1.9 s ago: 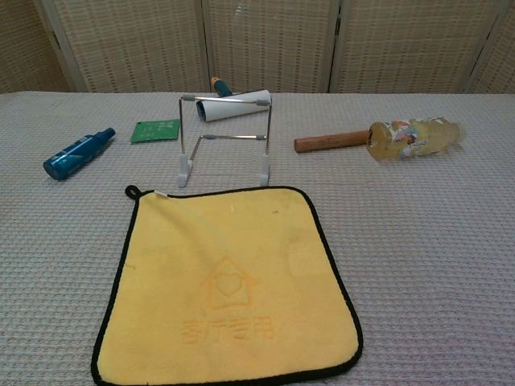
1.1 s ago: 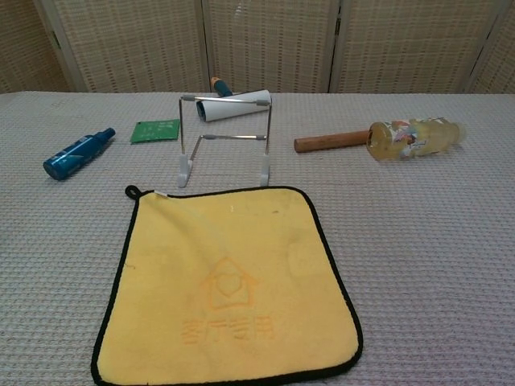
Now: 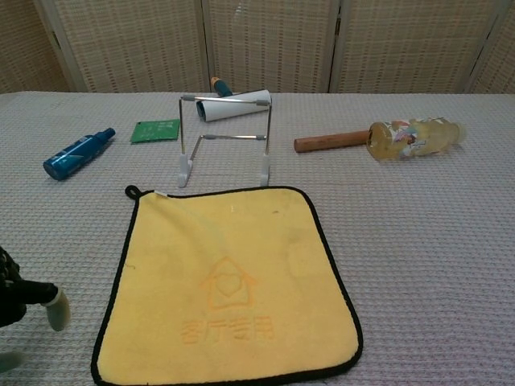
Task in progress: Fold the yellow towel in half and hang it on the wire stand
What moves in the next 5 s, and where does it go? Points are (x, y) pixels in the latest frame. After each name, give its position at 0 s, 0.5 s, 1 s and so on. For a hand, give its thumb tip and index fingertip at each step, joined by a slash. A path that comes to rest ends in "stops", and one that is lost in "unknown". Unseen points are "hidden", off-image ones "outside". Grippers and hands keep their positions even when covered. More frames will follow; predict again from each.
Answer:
yellow towel with dark backing: (227, 285) (227, 285) (227, 285) (227, 285) (228, 285) (228, 285) (228, 285) (227, 285) (226, 283) (222, 267) (217, 248)
left robot hand: (21, 358)/(60, 328) (64, 377)/(108, 347) (86, 384)/(136, 353) (101, 382)/(132, 359) (113, 370)/(129, 358) (117, 359)/(129, 349) (113, 357)/(124, 347) (110, 359)/(121, 349) (106, 358)/(117, 346) (107, 321)/(114, 309) (110, 275)/(112, 263)
right robot hand: outside outside outside outside outside (451, 253)/(406, 220) (393, 326)/(349, 291) (370, 353)/(343, 326) (349, 352)/(330, 330) (331, 313)/(317, 300) (313, 271)/(304, 263)

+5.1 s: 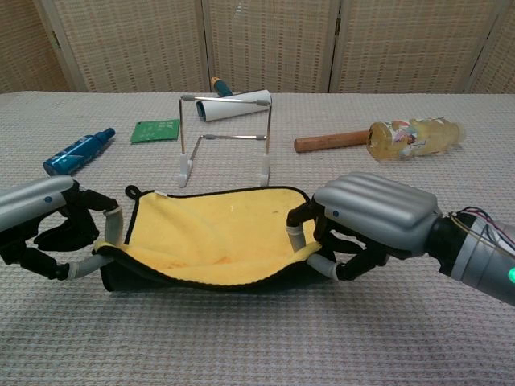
yellow towel with dark backing: (215, 240) (213, 236) (212, 233) (215, 233) (216, 233) (216, 230) (217, 229) (217, 228) (217, 228) (216, 228) (211, 224)
left robot hand: (111, 257)/(112, 246) (109, 226)/(114, 211) (113, 211)/(120, 195) (114, 207)/(135, 168) (94, 196)/(117, 145) (79, 198)/(103, 144) (73, 200)/(97, 145) (65, 199)/(90, 143) (60, 201)/(85, 145) (56, 199)/(80, 144) (52, 198)/(76, 142)
right robot hand: (308, 258)/(300, 250) (300, 228)/(294, 218) (292, 212)/(286, 203) (283, 206)/(277, 196) (280, 199)/(274, 189) (283, 192)/(279, 182) (287, 189)/(264, 148) (316, 205)/(294, 174) (323, 217)/(300, 195) (314, 219)/(292, 200) (297, 197)/(282, 182)

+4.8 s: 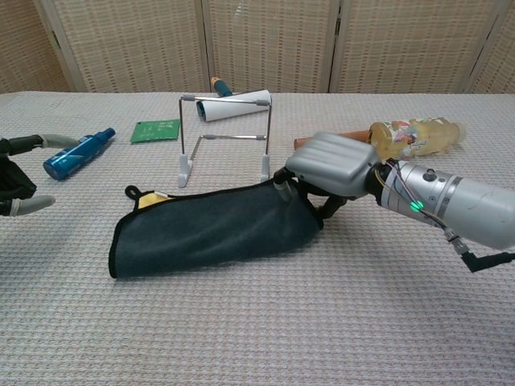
yellow towel with dark backing: (215, 228) (206, 219) (230, 151) (237, 105) (224, 94) (221, 92) (220, 102) (219, 124) (220, 135) stops
left robot hand: (54, 199)/(78, 144) (49, 196)/(72, 139) (42, 198)/(68, 140) (34, 201)/(62, 142) (23, 205)/(52, 146) (16, 210)/(44, 151) (10, 214)/(39, 156) (8, 211)/(36, 151) (7, 195)/(35, 135) (0, 185)/(23, 124) outside
right robot hand: (304, 214)/(288, 199) (286, 171)/(272, 157) (274, 75)/(262, 59) (255, 12)/(243, 0) (235, 4)/(220, 0) (226, 11)/(211, 0) (225, 27)/(208, 5) (237, 33)/(220, 3) (270, 35)/(253, 0) (389, 55)/(360, 5) (502, 117)/(472, 74)

